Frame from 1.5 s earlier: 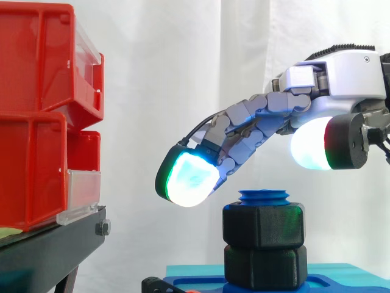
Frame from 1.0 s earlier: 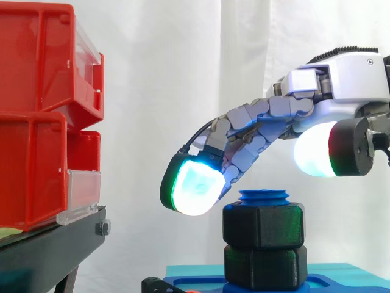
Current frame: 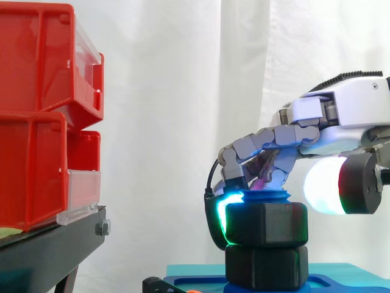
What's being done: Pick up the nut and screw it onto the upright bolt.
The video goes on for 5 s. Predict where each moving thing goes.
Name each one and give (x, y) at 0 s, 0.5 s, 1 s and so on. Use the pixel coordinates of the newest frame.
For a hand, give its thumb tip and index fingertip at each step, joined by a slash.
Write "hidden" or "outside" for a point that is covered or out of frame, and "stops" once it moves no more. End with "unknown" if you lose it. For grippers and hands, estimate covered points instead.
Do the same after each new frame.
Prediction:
robot hand with glowing fingertips: (305, 187)/(241, 247) (300, 168)/(233, 228) (295, 149)/(225, 210) (292, 134)/(206, 198) (293, 132)/(186, 196) (299, 149)/(188, 210) (301, 162)/(210, 220) (301, 167)/(238, 222) (300, 172)/(267, 223) (295, 151)/(235, 207) (291, 137)/(208, 198)

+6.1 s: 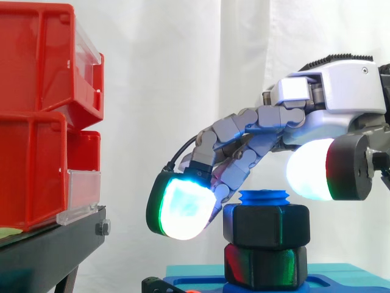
robot hand with glowing fingertips: (288, 171)/(184, 237) (293, 178)/(203, 241) (289, 178)/(222, 237) (288, 177)/(230, 232) (290, 170)/(212, 226) (293, 163)/(193, 219) (297, 169)/(196, 232) (296, 185)/(208, 256) (297, 189)/(219, 259) (298, 192)/(231, 261) (293, 178)/(217, 244)

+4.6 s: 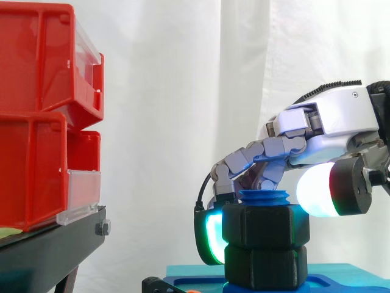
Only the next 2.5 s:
robot hand with glowing fingertips: (298, 192)/(234, 261) (297, 168)/(220, 231) (316, 127)/(236, 181) (335, 97)/(254, 146) (338, 93)/(259, 135) (340, 89)/(264, 126)

